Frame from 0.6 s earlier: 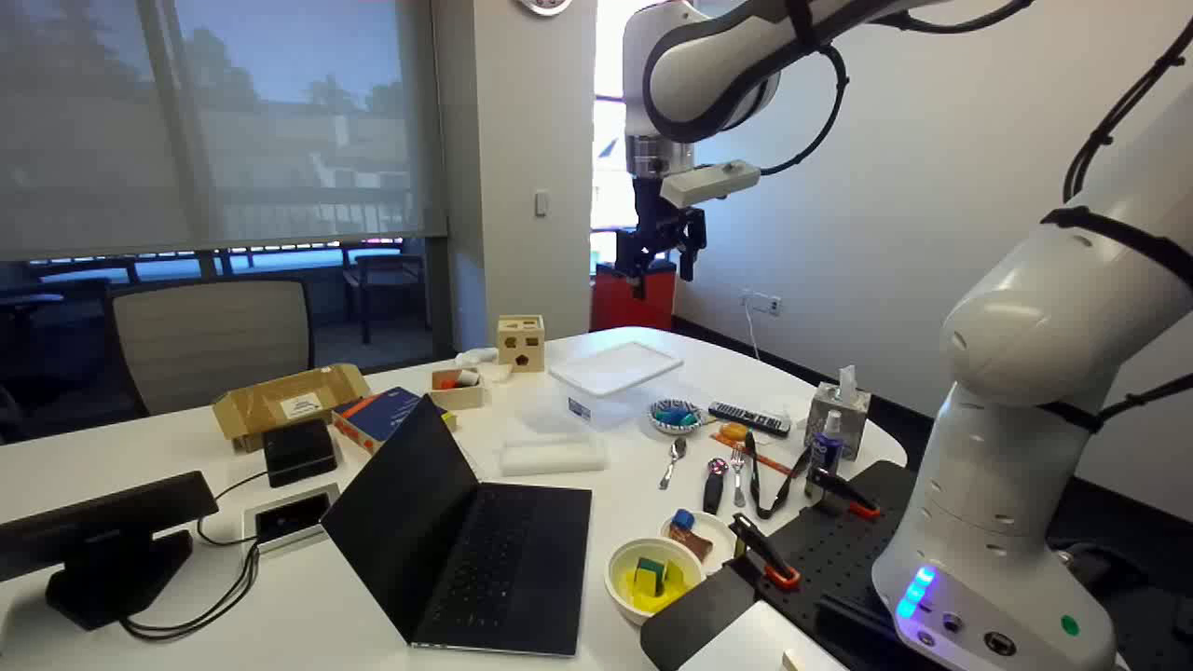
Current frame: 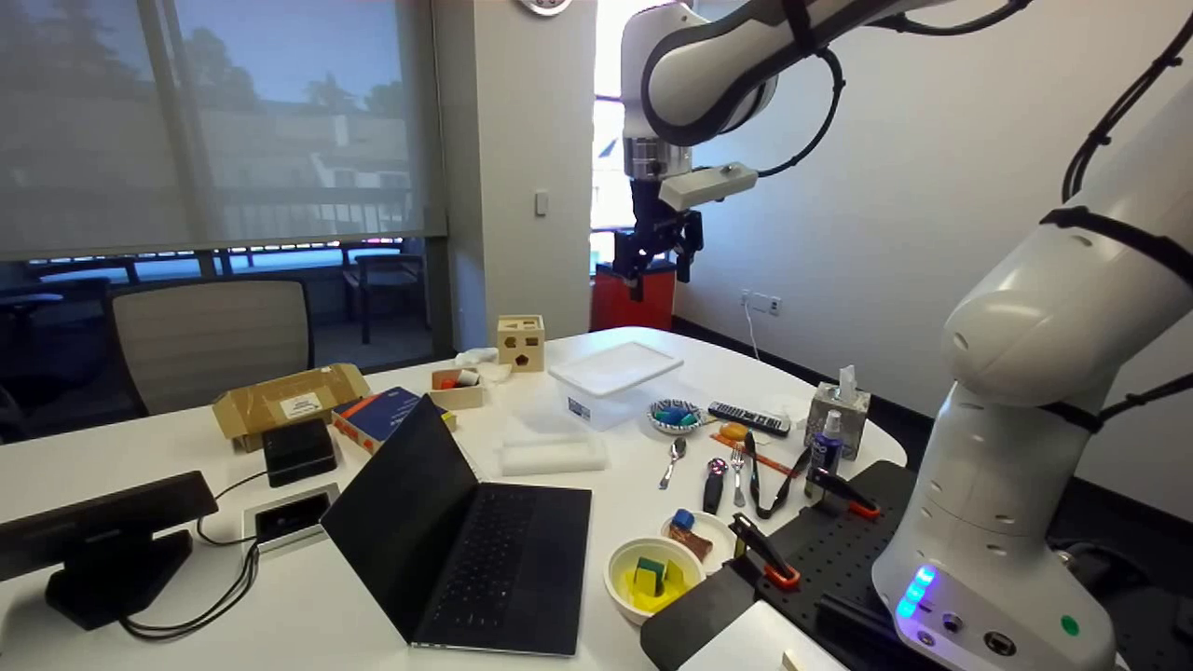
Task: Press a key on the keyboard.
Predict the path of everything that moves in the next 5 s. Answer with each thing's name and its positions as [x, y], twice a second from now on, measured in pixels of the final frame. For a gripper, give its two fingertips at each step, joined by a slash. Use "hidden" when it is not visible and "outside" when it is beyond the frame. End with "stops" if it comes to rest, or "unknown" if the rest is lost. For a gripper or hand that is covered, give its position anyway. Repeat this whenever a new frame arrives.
gripper: [678, 282]/[636, 300] [597, 336]/[567, 354] [539, 417]/[514, 437] [514, 463]/[497, 480] [496, 478]/[494, 480] [494, 490]/[493, 490] [493, 497]/[493, 497] [492, 501]/[492, 501] [492, 501]/[492, 501] [496, 489]/[495, 489] [528, 457]/[515, 465]

